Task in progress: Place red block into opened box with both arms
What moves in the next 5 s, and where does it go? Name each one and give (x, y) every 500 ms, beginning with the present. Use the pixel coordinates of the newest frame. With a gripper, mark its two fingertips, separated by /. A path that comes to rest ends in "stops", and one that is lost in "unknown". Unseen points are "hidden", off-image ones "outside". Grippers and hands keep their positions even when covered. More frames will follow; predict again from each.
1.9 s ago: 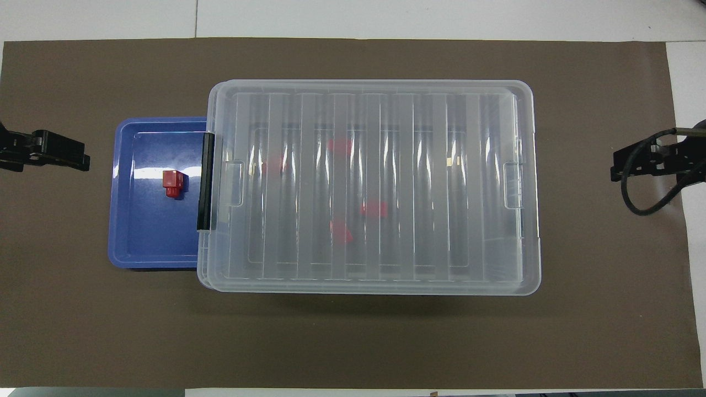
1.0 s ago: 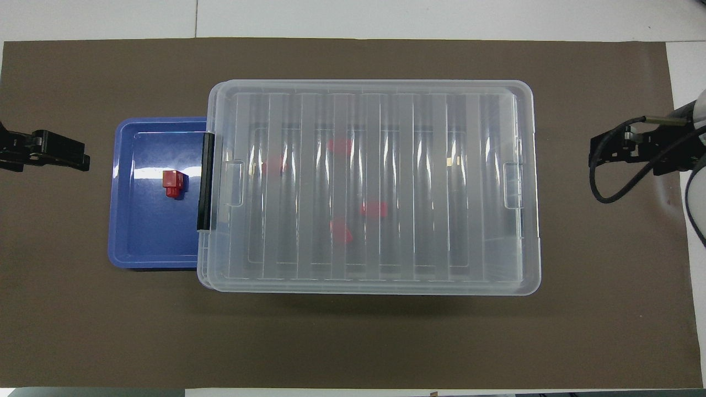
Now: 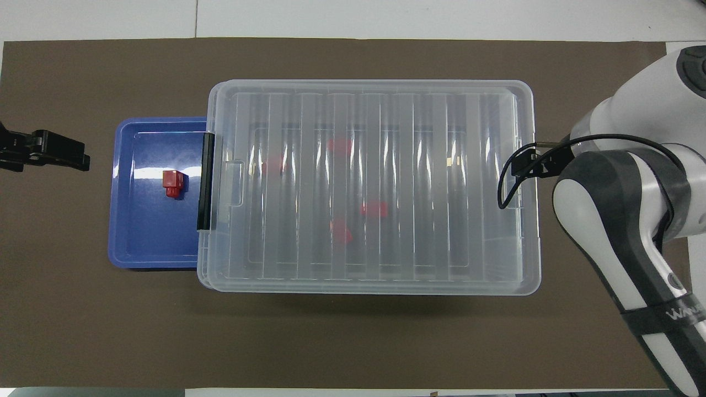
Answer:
clear plastic lid: (373, 186) (373, 186) (373, 186) (381, 186) (407, 186) (432, 187) (449, 189) (463, 189) (473, 190) (479, 191) (482, 191)
red block: (172, 183) (172, 183) (172, 183) (172, 183) (172, 183) (172, 183) (172, 183) (172, 183) (172, 183) (174, 184) (143, 181)
robot's left gripper: (79, 160)/(17, 162) (79, 160)/(17, 162) (79, 160)/(17, 162) (79, 160)/(17, 162) (85, 172)/(23, 173) (107, 156)/(50, 157) (152, 162)/(106, 163) (187, 162)/(147, 163) (192, 178)/(154, 178) (180, 178)/(166, 178) (152, 175)/(136, 176)
robot's right gripper: (570, 179)/(521, 175) (567, 189)/(519, 186) (567, 194)/(519, 192) (577, 193)/(529, 193) (607, 190)/(559, 192) (629, 190)/(582, 193) (648, 191)/(601, 194) (664, 192)/(617, 197) (675, 193)/(629, 199) stops

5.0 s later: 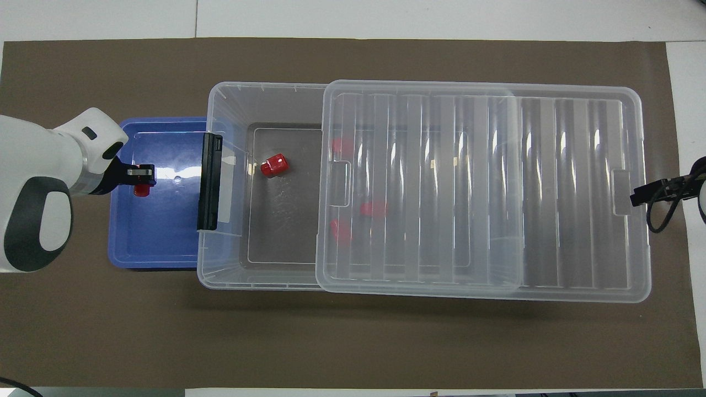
red block: (141, 181) (178, 184) (252, 195) (277, 206) (286, 216) stops
robot's left gripper: (149, 175)/(133, 176) (186, 176)/(168, 179) (261, 187)/(244, 190) (282, 197)/(267, 200) (291, 210)/(277, 212) (301, 206)/(267, 211) (264, 192)/(217, 202) (181, 181)/(128, 193) (106, 151)/(46, 160) (98, 142)/(37, 148) (96, 157)/(34, 162)
robot's right gripper: (681, 193)/(635, 199) (685, 192)/(638, 199) (695, 180)/(646, 187) outside/(656, 171) (702, 167)/(643, 171) (704, 167)/(646, 171) (704, 168)/(646, 171) (703, 167)/(645, 171) (700, 166)/(641, 171) (701, 165)/(643, 169) outside/(667, 163)

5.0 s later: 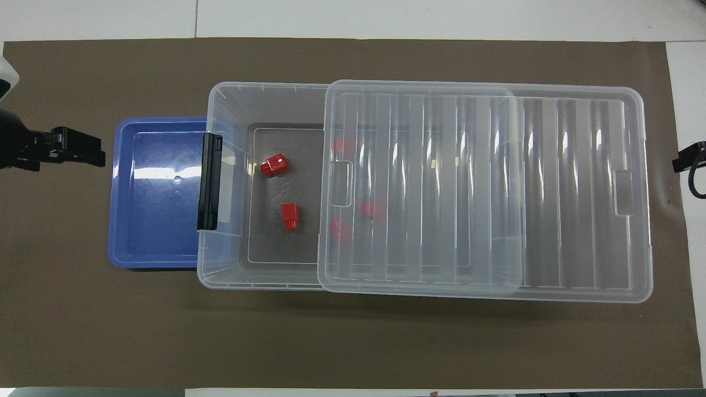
clear plastic lid: (484, 191) (484, 191) (484, 191) (477, 190) (469, 190) (455, 189) (428, 188) (409, 187) (400, 187) (394, 187) (388, 187)
robot's left gripper: (95, 156)/(34, 161) (96, 155)/(34, 159) (97, 155)/(35, 159) (92, 155)/(30, 160) (90, 160)/(26, 163) (77, 168)/(12, 169) (78, 170)/(13, 171) (73, 186)/(8, 188) (63, 189)/outside (51, 193)/outside (49, 194)/outside
robot's right gripper: outside/(671, 164) (674, 174)/(674, 174) (665, 183)/(665, 183) (648, 182)/(648, 182) (632, 180)/(632, 180) (611, 179)/(610, 179) (590, 177)/(589, 177) (572, 177)/(572, 177) (562, 178)/(562, 178) (550, 179)/(550, 179) (549, 179)/(549, 179)

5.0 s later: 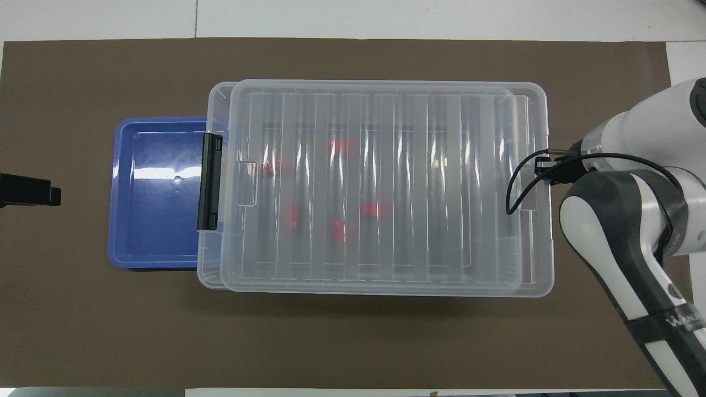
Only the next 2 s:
robot's left gripper: (49, 194)/outside (49, 194)/outside (49, 194)/outside (40, 186)/outside (56, 164)/outside
robot's right gripper: (549, 179)/(549, 179) (540, 180)/(540, 180) (547, 182)/(541, 182) (638, 179)/(606, 178) (694, 178)/(633, 174)

